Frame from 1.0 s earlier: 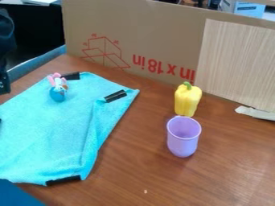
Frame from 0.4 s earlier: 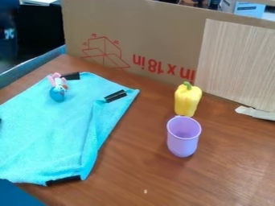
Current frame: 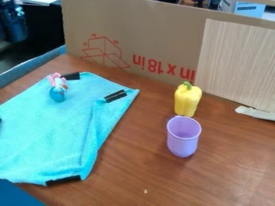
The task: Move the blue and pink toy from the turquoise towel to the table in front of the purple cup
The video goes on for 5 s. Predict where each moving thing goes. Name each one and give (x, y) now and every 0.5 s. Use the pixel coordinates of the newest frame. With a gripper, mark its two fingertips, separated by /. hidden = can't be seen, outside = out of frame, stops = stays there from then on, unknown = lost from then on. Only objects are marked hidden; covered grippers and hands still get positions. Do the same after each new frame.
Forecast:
blue and pink toy: (58, 88) (58, 88) (58, 88) (58, 88) (59, 88) (61, 89) (69, 102) (78, 118) (87, 134) (117, 174) (148, 184)
black robot gripper: (0, 48)/(18, 42) (4, 64)/(24, 56) (21, 65)/(45, 54) (33, 74)/(58, 64) (44, 83)/(67, 75) (54, 91)/(70, 86) (62, 104)/(78, 101) (71, 118)/(89, 116) (79, 132)/(99, 132) (110, 173)/(131, 174) (135, 180)/(162, 182)

